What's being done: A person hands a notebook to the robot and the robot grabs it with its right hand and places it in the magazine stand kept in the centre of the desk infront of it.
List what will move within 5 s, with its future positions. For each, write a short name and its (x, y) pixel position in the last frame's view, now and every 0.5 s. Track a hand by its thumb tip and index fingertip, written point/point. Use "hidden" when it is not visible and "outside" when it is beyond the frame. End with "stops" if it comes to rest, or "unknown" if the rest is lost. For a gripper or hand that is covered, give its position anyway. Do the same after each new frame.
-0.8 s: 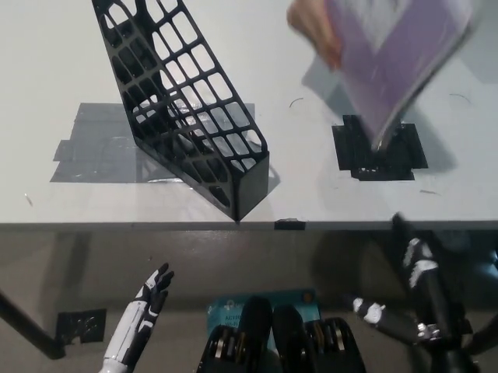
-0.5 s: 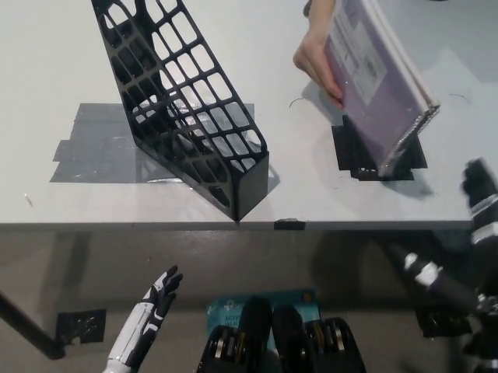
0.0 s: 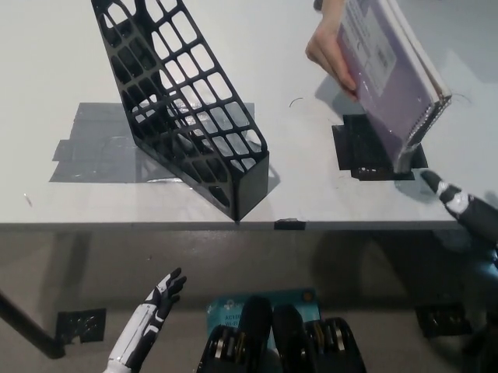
purple spiral notebook: (391, 68) (426, 53) (391, 54) (374, 61) (366, 56) (379, 14) (357, 2) (302, 15) (258, 31) (245, 45) (208, 69)
left robot hand: (178, 297)/(180, 269) (177, 295)/(178, 267) (174, 291)/(175, 263) (172, 288)/(174, 260) (171, 284)/(172, 256) (171, 281)/(172, 253) (171, 280)/(172, 252) (170, 287)/(171, 259) (169, 289)/(171, 261) (170, 282)/(171, 253) (170, 278)/(171, 250)
right robot hand: (423, 173)/(496, 97) (397, 118)/(480, 40) (353, 75)/(414, 19) (353, 65)/(400, 30) (358, 46)/(394, 28) (383, 10)/(418, 3) (373, 0)/(407, 0) (313, 0)/(349, 0) (259, 0)/(296, 0) (240, 7)/(276, 2) (205, 21)/(263, 9)
human hand: (368, 65)/(357, 99) (391, 54)/(382, 90) (359, 60)/(347, 94) outside outside outside outside outside outside outside outside

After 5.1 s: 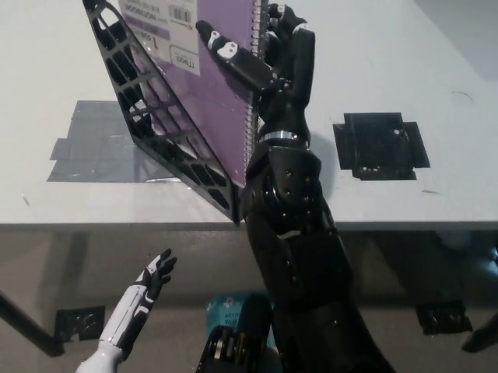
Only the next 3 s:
left robot hand: (170, 277)/(170, 249) (170, 272)/(170, 244) (170, 266)/(171, 238) (170, 266)/(171, 238) (170, 268)/(171, 240) (170, 271)/(171, 243) (169, 272)/(171, 244)
right robot hand: (198, 24)/(261, 11) (189, 31)/(259, 8) (186, 27)/(266, 2) (212, 0)/(315, 0) (298, 0)/(419, 0) (286, 14)/(397, 0) (346, 117)/(443, 42)

